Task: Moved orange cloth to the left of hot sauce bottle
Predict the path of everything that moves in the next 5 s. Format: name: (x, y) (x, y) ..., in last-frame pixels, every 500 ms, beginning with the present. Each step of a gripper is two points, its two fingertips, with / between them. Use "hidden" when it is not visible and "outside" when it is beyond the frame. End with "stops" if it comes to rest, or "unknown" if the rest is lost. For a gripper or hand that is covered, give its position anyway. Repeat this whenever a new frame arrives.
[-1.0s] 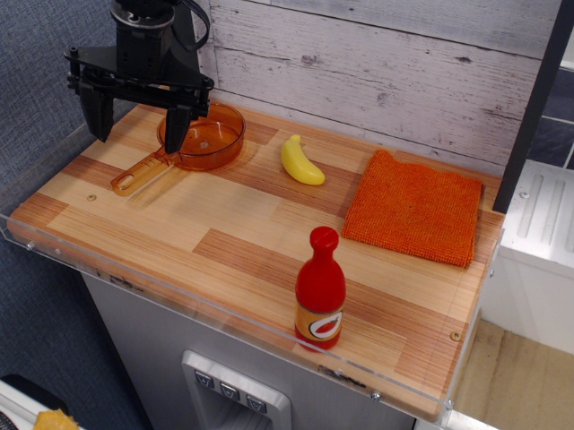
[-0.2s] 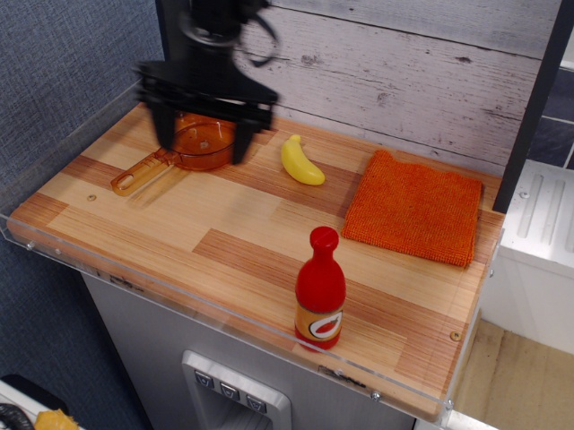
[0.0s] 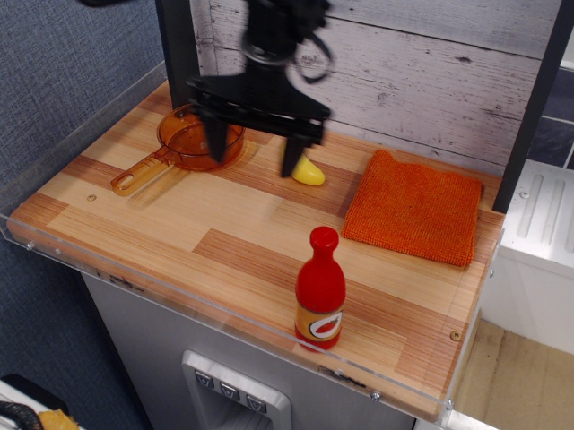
orange cloth: (415, 210) (415, 210) (415, 210) (415, 210) (415, 211) (407, 220) (389, 243) (377, 242) (335, 240) (300, 241) (260, 242)
black robot gripper: (218, 162)/(285, 176) (303, 170)/(368, 188) (364, 178)/(403, 193) (395, 206)/(416, 213) (412, 228)/(422, 230) (404, 238)/(414, 241) (386, 262)/(396, 266) (375, 263)/(386, 265) (336, 261)/(347, 262) (301, 259)/(312, 262) (261, 261)/(271, 262)

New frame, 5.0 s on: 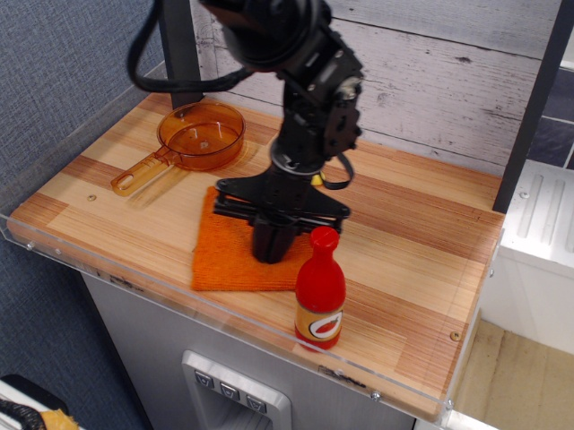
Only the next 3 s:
orange cloth: (260, 242) (226, 239) (209, 239) (202, 243) stops
black robot gripper: (261, 261)/(271, 262) (227, 257)/(237, 259) (210, 257)/(220, 260) (192, 249)/(216, 252) (174, 228)/(222, 231) (171, 208)/(241, 216) (185, 185)/(261, 195)

